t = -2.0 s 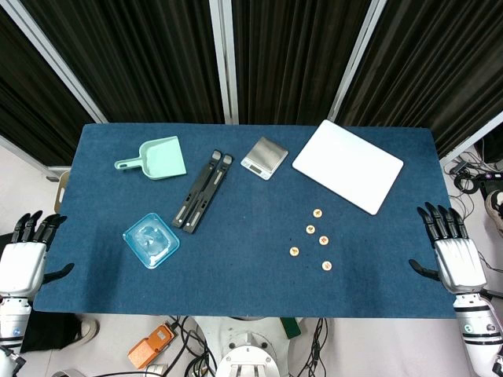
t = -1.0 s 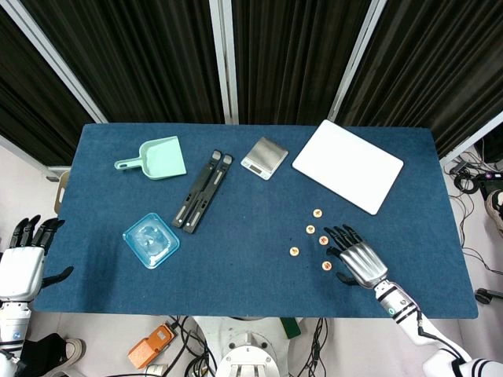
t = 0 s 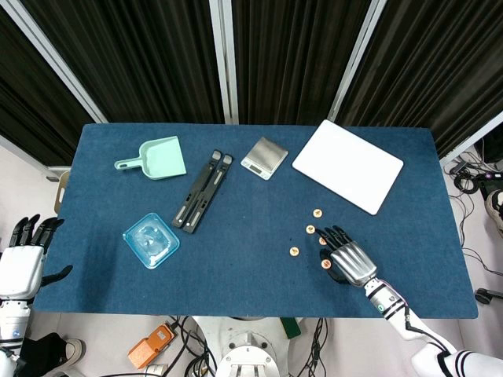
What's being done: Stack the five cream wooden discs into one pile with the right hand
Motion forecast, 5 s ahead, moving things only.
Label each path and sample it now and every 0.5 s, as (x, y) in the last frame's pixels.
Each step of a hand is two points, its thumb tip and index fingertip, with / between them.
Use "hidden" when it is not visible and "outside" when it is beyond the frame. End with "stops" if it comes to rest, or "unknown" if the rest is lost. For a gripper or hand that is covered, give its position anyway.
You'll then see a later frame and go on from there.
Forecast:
cream wooden disc with red character: (326, 264) (304, 250) (297, 250) stops
cream wooden disc with dark character: (310, 229) hidden hidden hidden hidden (310, 229) (310, 229) (309, 229) (305, 236) (298, 250) (296, 249)
right robot hand: (328, 270)/(322, 258) (307, 256)/(301, 243) (300, 256)/(293, 244) (298, 257)/(290, 245) (306, 251)/(298, 236) (317, 240)/(310, 223) (313, 237)/(308, 222) (311, 236)/(306, 223) (307, 243)/(302, 230) (301, 256)/(294, 243) (299, 255)/(292, 243)

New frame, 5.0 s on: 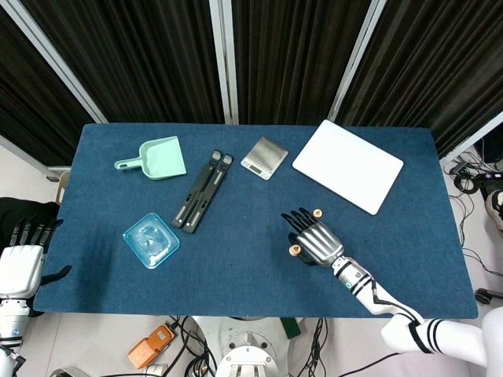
cream wooden disc with red character: hidden hidden hidden (324, 239) (324, 237) (325, 236) (329, 243) (329, 243) (328, 240) (303, 247) (297, 249)
right robot hand: (299, 255)/(292, 243) (298, 255)/(291, 243) (311, 253)/(302, 238) (329, 247)/(321, 231) (328, 246)/(321, 231) (327, 246)/(321, 232) (332, 249)/(327, 236) (331, 249)/(325, 236) (327, 247)/(323, 234) (303, 254)/(296, 241) (298, 255)/(291, 243)

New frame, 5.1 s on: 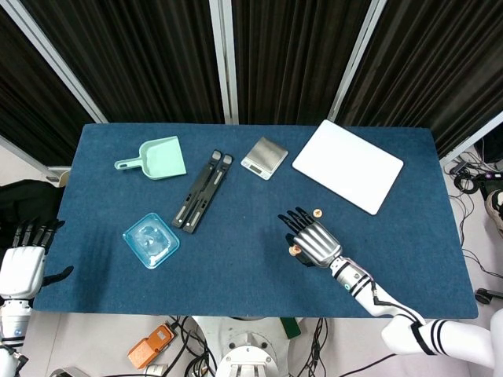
cream wooden disc with dark character: (317, 213) (317, 213) (317, 213) (317, 213) (317, 213) (316, 212) (312, 223) (302, 244) (295, 248) stops
right robot hand: (297, 255)/(290, 243) (296, 256)/(289, 244) (306, 243)/(297, 226) (319, 224)/(312, 206) (319, 220)/(314, 206) (318, 219)/(313, 206) (314, 229)/(308, 216) (305, 251)/(298, 239) (298, 255)/(291, 243) (298, 255)/(289, 243) (311, 251)/(301, 230)
human hand: outside (20, 227)/(29, 222) (24, 225)/(33, 220) (25, 225)/(34, 220) (25, 225)/(34, 220) (25, 225)/(34, 220) (25, 225)/(34, 219) (26, 225)/(35, 219) (19, 229)/(26, 224) (3, 237)/(9, 233) (1, 234)/(6, 231)

